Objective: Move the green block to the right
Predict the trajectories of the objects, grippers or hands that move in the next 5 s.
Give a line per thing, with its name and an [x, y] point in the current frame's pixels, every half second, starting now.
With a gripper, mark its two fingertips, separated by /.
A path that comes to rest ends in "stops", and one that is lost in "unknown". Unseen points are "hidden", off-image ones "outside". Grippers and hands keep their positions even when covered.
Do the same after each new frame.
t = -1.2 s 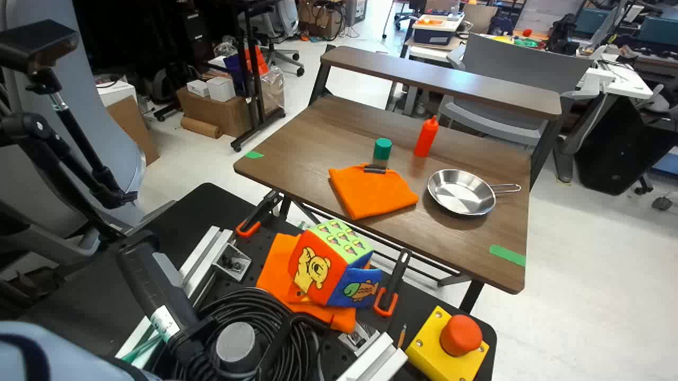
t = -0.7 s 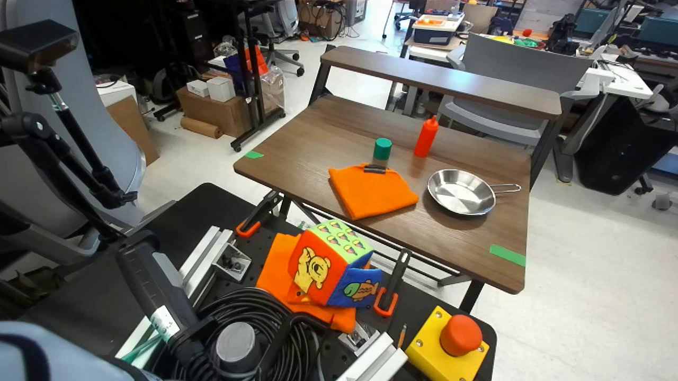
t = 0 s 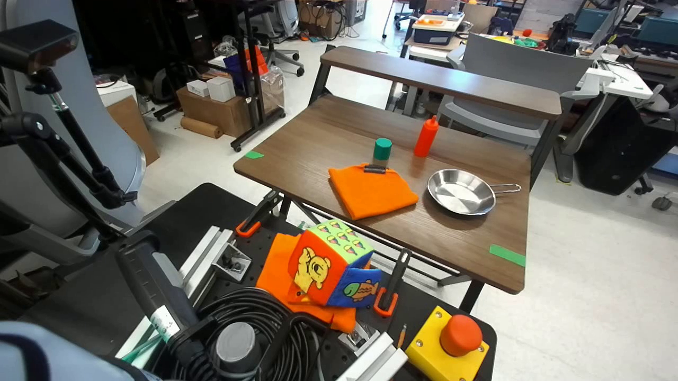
green cylindrical block: [382, 149] [382, 149] [382, 149] [382, 149] [382, 149] [382, 149] [382, 149] [382, 149] [382, 146] [384, 129] [416, 72]
gripper: [416, 6]/outside [422, 11]/outside [429, 52]/[375, 40] [419, 90]/[374, 80] [406, 117]/[366, 108] [405, 139]/[367, 131] [404, 144]/[370, 135] [403, 145]/[372, 136] [393, 152]/[373, 146] [390, 139]/[376, 136] [415, 69]/[399, 64]

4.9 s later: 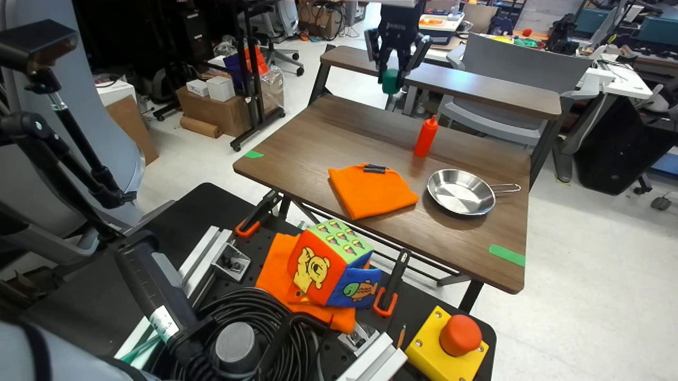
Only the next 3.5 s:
green cylindrical block: [391, 81] [483, 47] [491, 83] [492, 124] [485, 153] [472, 162] stops
gripper: [399, 88]/[384, 84] [492, 54]/[473, 46] [526, 114]/[508, 104] [506, 143]/[491, 134] [490, 163]/[477, 155] [476, 170]/[463, 162] [492, 156]/[465, 140] [513, 112]/[475, 96]

